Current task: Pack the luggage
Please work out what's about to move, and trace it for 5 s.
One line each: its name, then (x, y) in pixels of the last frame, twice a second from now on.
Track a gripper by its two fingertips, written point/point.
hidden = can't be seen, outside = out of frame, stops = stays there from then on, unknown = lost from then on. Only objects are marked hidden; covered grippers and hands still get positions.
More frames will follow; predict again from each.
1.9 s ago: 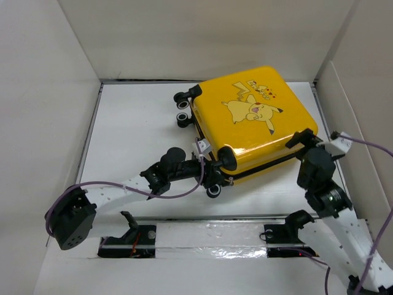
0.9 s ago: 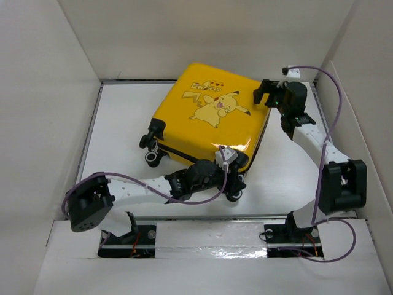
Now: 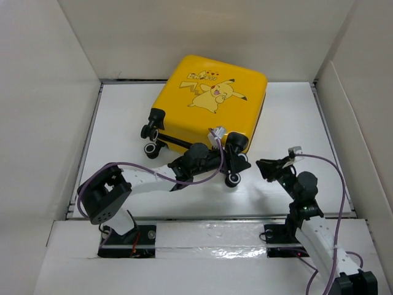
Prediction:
robot's left gripper: (243, 162)/(249, 164) (246, 162)/(251, 163) (245, 163)/(251, 163) (245, 163)/(250, 163) (241, 160)/(249, 160) (191, 142)/(206, 144) (134, 137)/(155, 130) (141, 132)/(162, 133) (151, 127)/(160, 128) (152, 134)/(164, 134) (152, 139)/(162, 139)
robot's right gripper: (255, 160)/(259, 159) (242, 164)/(250, 160) (242, 156)/(242, 155) (235, 161)/(235, 161) (232, 156)/(232, 156) (234, 162)/(234, 162) (235, 163)/(235, 163) (235, 163)/(235, 163) (238, 164)/(238, 164) stops

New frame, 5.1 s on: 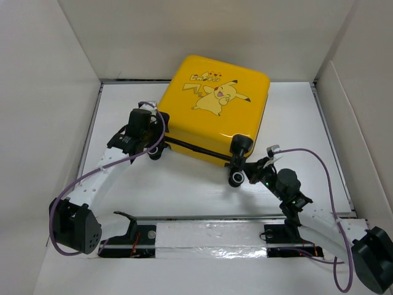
yellow Pikachu suitcase: (212, 112) (228, 111) (245, 105) (253, 112) (253, 115) (252, 119) stops
robot's left gripper: (153, 139)/(163, 139) (179, 144)/(190, 145) (204, 131)/(214, 130) (229, 145)/(237, 145) (213, 142)/(220, 141) (217, 150)/(223, 149) (216, 152)/(221, 150) (215, 152)/(219, 150) (207, 151)/(211, 148) (179, 144)/(180, 144) (192, 163)/(198, 163)
robot's right gripper: (239, 164)/(239, 164) (263, 155)/(263, 155) (259, 148)/(259, 148) (218, 156)/(218, 156) (200, 153)/(200, 153) (194, 168)/(204, 160) (215, 162)/(231, 154) (199, 160)/(215, 150) (195, 153)/(207, 146) (197, 153)/(207, 147) (199, 154)/(209, 148)

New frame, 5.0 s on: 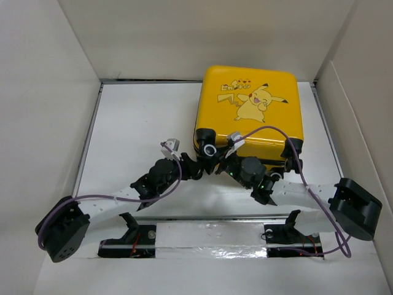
robot's left gripper: (192, 163)/(198, 163) (199, 155)/(204, 155) (204, 154)/(204, 154) (201, 154)/(201, 154) (177, 144)/(177, 144) (195, 164)/(201, 166) (202, 160)/(208, 161) (203, 160)/(203, 160) (179, 145)/(179, 145) (185, 145)/(187, 145) (194, 156)/(198, 158)
robot's right gripper: (199, 154)/(209, 148) (199, 155)/(209, 148) (199, 155)/(208, 148) (202, 155)/(212, 149) (212, 162)/(221, 155) (211, 163)/(220, 156) (209, 163)/(218, 155) (209, 163)/(218, 155) (214, 167)/(223, 159) stops

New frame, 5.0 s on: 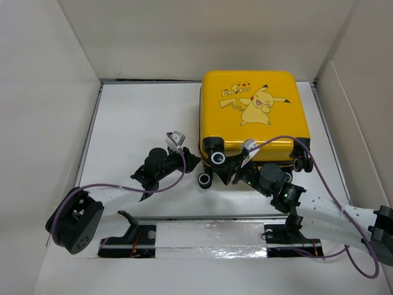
yellow Pikachu suitcase: (254, 124) (254, 124) (255, 124) (255, 124) (255, 124) (255, 124) (255, 124) (259, 125) (264, 124) (264, 123) (266, 121)
robot's left gripper: (194, 155)/(198, 157) (198, 152)/(199, 152) (195, 142)/(195, 142) (195, 153)/(196, 153) (197, 156)/(199, 157) (197, 150)/(200, 152) (200, 149)/(200, 149) (196, 154)/(198, 155) (211, 166)/(216, 170) (215, 158)/(220, 162) (220, 157)/(221, 159)
robot's right gripper: (212, 167)/(221, 159) (213, 166)/(222, 158) (213, 166)/(222, 158) (213, 166)/(222, 158) (213, 166)/(221, 158) (213, 166)/(221, 158) (211, 167)/(220, 158) (228, 169)/(237, 161) (241, 170)/(251, 164) stops

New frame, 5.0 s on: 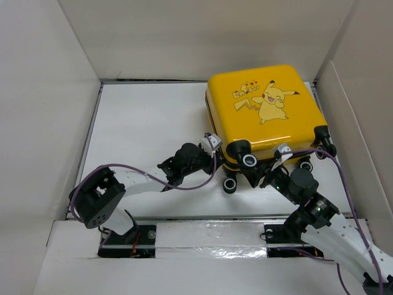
robot's left gripper: (219, 157)/(221, 159) (216, 150)/(216, 150) (218, 153)/(219, 154) (217, 155)/(217, 155) (218, 158)/(219, 159) (220, 156)/(221, 157) (215, 147)/(215, 147) (214, 155)/(214, 155) (209, 155)/(213, 158) (213, 153)/(217, 157) (219, 154)/(219, 155)
robot's right gripper: (241, 168)/(250, 162) (241, 168)/(251, 161) (241, 168)/(250, 161) (239, 168)/(249, 161) (239, 167)/(248, 161) (239, 167)/(248, 161) (239, 168)/(248, 161) (239, 168)/(248, 161) (235, 166)/(244, 159) stops

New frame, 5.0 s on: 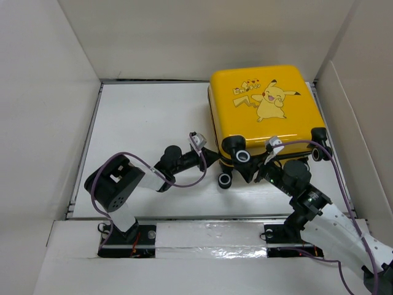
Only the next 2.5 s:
yellow Pikachu suitcase: (266, 120) (266, 120) (268, 118) (261, 114) stops
robot's left gripper: (219, 155)/(219, 155) (218, 152)/(218, 152) (218, 143)/(218, 143) (192, 120)/(193, 120) (166, 120)/(176, 120) (144, 129)/(155, 131)
robot's right gripper: (234, 165)/(243, 158) (235, 166)/(245, 159) (237, 165)/(246, 158) (229, 172)/(229, 172) (223, 164)/(223, 164) (243, 135)/(262, 120)

